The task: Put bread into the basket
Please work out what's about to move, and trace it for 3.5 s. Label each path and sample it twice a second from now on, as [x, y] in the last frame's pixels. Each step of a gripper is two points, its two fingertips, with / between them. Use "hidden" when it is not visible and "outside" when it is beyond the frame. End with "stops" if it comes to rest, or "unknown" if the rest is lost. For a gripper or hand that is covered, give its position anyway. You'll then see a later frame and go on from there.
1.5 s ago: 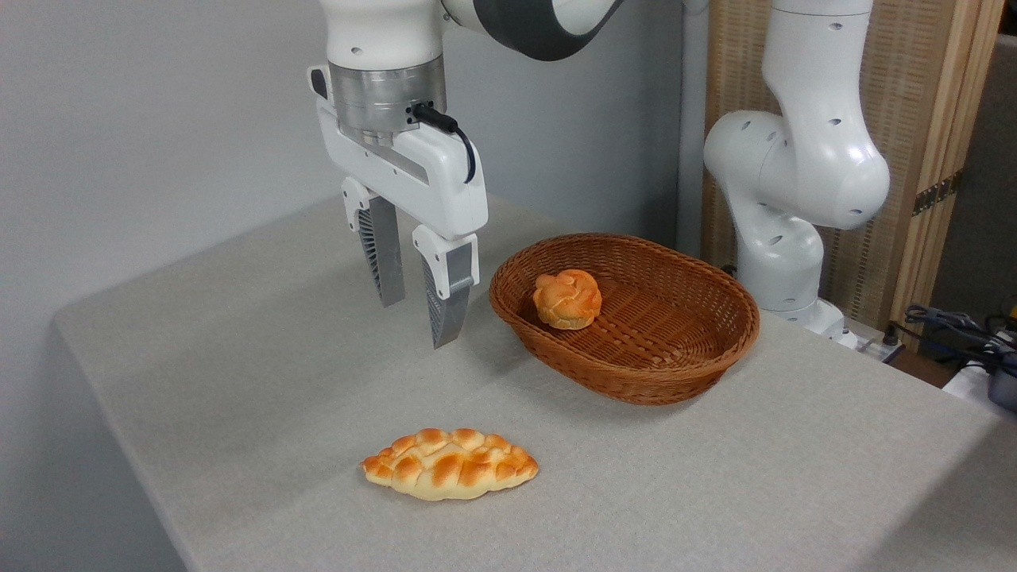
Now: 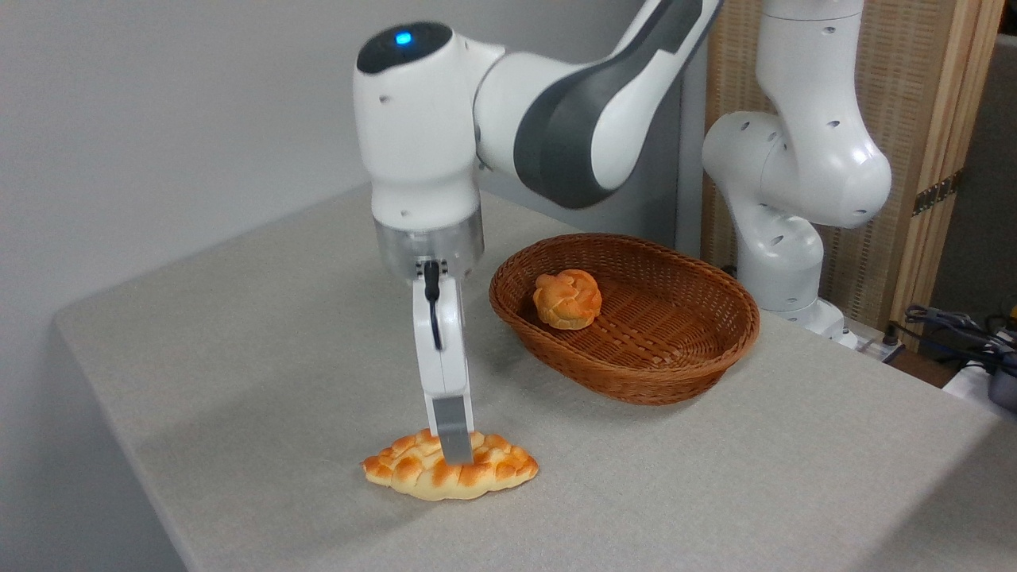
long braided bread loaf: [451, 464] [451, 464] [451, 464] [451, 466] [421, 381] [507, 297] [575, 270] [604, 301]
robot gripper: [459, 464]/[456, 399] [460, 485]/[461, 419] [461, 502]/[466, 437] [461, 483]/[462, 454] [443, 394]/[445, 369] [534, 301]/[518, 282] [603, 269]/[580, 255] [627, 278]/[592, 254]

